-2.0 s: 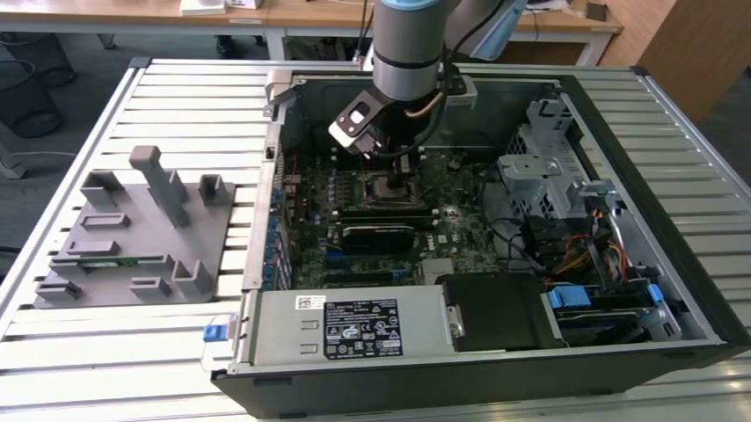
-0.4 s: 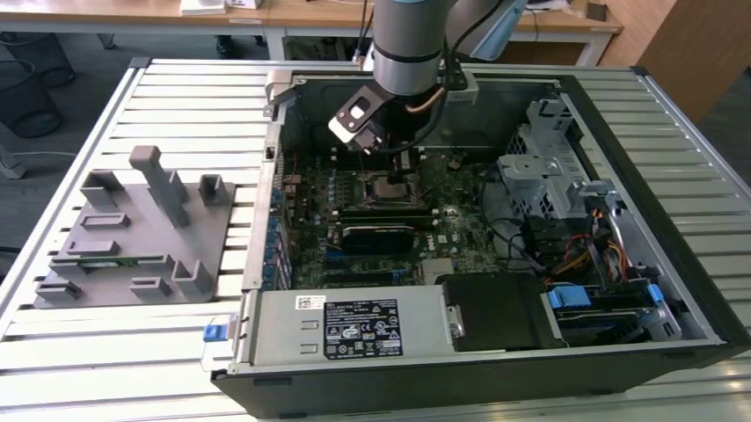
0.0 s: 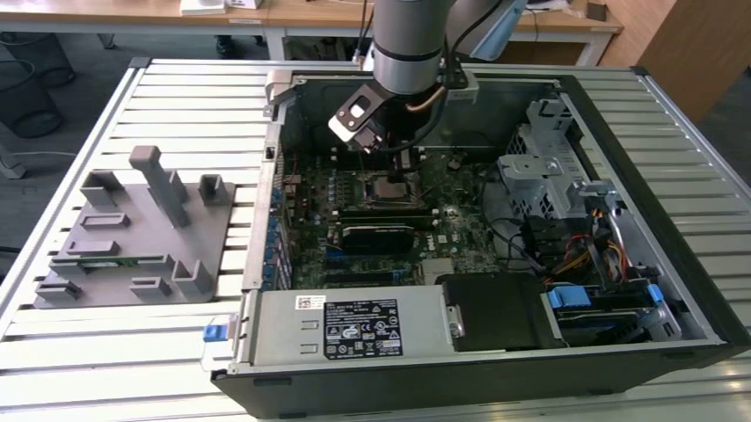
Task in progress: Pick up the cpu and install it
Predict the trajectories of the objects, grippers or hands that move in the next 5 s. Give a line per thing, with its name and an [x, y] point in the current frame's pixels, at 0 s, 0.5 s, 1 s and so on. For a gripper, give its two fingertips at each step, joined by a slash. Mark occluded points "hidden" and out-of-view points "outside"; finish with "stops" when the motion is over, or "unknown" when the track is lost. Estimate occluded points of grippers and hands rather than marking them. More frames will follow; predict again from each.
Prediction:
gripper: [394, 186]/[394, 186] [394, 185]/[394, 184] [394, 183]/[394, 183] [394, 181]/[394, 181] [394, 179]/[394, 179] [395, 177]/[395, 177] [395, 175]/[395, 175] [395, 173]/[395, 173] [396, 170]/[396, 170] stops

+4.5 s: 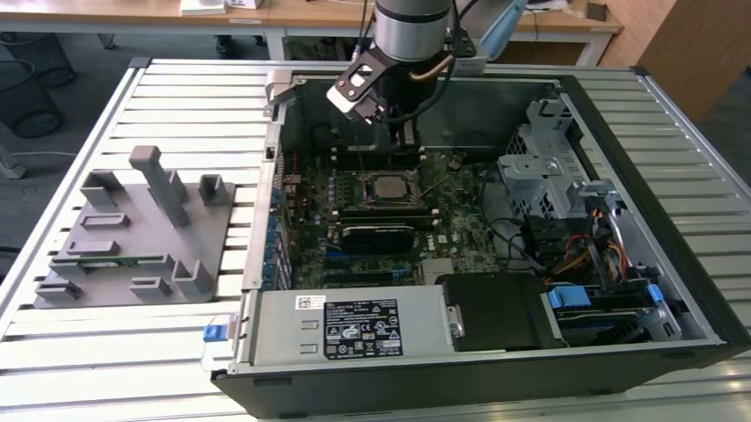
gripper: [396, 168]/[396, 167] [397, 167]/[396, 167] [398, 165]/[398, 165] [399, 161]/[399, 161] [401, 160]/[401, 160] [409, 160]/[409, 160] [415, 160]/[415, 160] [422, 160]/[422, 160] [427, 160]/[427, 160] [431, 160]/[431, 160] [434, 160]/[434, 160]

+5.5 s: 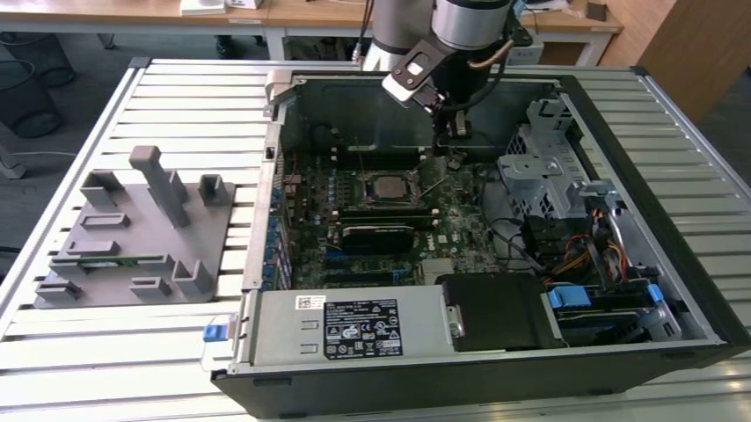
gripper: [438, 160]/[438, 159] [442, 160]/[442, 159] [446, 160]/[446, 160] [449, 162]/[449, 161] [453, 165]/[453, 164] [453, 168]/[453, 168] [452, 171]/[452, 171] [447, 172]/[447, 171] stops

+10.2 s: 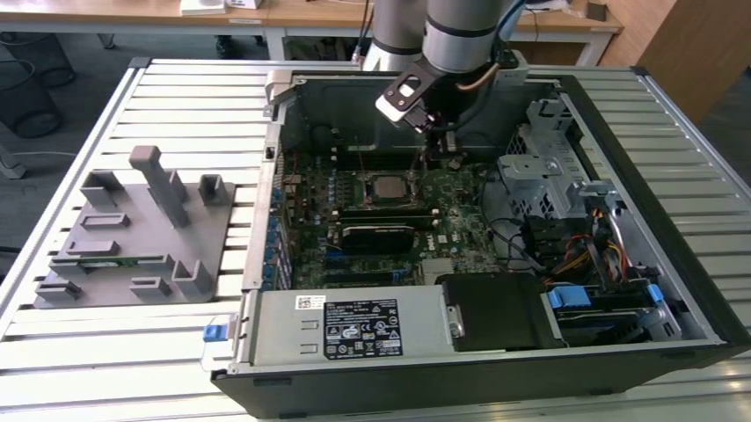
metal CPU socket retention frame: [417, 168] [412, 168] [400, 173] [390, 183] stops
gripper: [430, 172]/[430, 172] [425, 173]/[425, 172] [420, 173]/[420, 172] [415, 173]/[415, 173] [402, 175]/[402, 175] [394, 179]/[394, 179] [387, 181]/[387, 181] [380, 183]/[380, 183] [376, 187]/[376, 186] [374, 190]/[374, 190] [374, 193]/[374, 193]

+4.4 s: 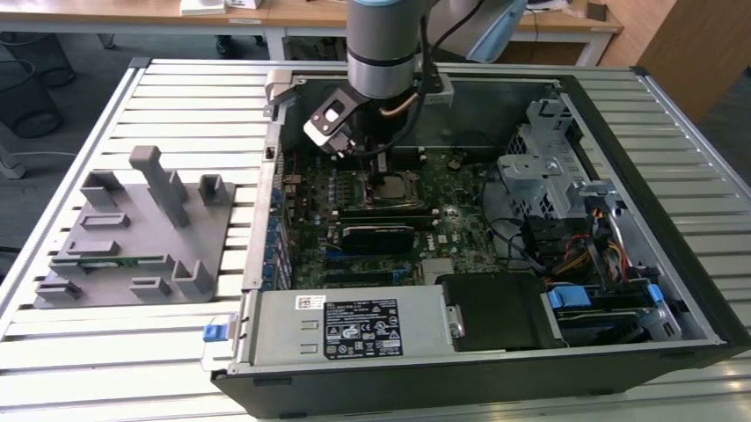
gripper: [374, 190]/[374, 189] [374, 193]/[374, 192] [374, 194]/[374, 194] [374, 192]/[373, 192] [374, 190]/[374, 190] [374, 187]/[374, 187] [382, 187]/[381, 187] [387, 187]/[387, 187] [392, 187]/[392, 187] stops

